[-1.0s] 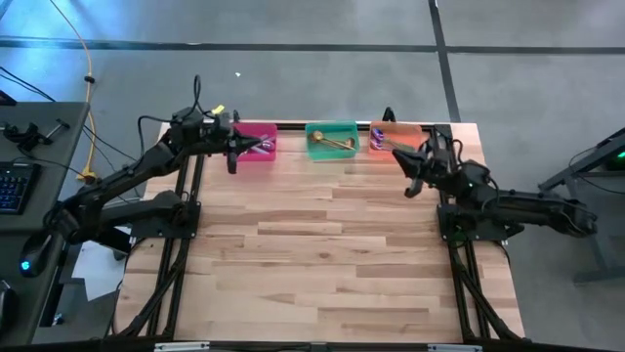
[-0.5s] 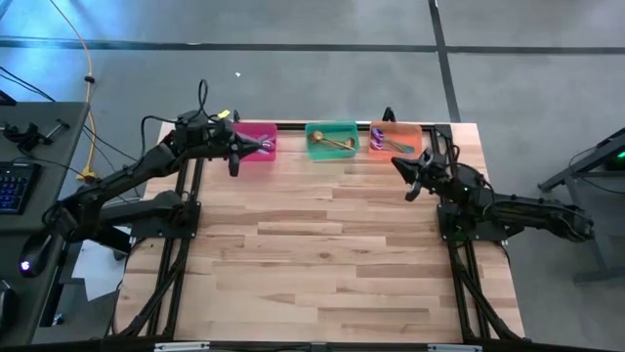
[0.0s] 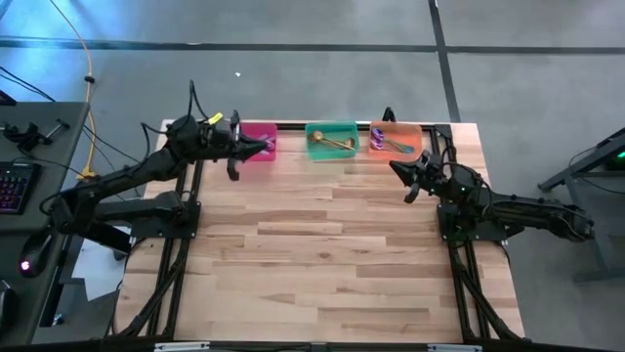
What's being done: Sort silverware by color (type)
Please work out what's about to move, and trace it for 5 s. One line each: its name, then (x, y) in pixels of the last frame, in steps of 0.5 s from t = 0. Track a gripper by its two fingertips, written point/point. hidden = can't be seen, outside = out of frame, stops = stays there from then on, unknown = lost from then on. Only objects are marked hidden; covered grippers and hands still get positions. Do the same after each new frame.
robot's left gripper: (268, 143)/(268, 144) (275, 167)/(275, 167) (257, 179)/(257, 179) (245, 181)/(245, 181) (242, 170)/(242, 170) stops
robot's right gripper: (390, 163)/(390, 163) (388, 166)/(388, 166) (391, 169)/(391, 169) (393, 167)/(393, 167) (393, 169)/(393, 169) (390, 175)/(390, 175) stops

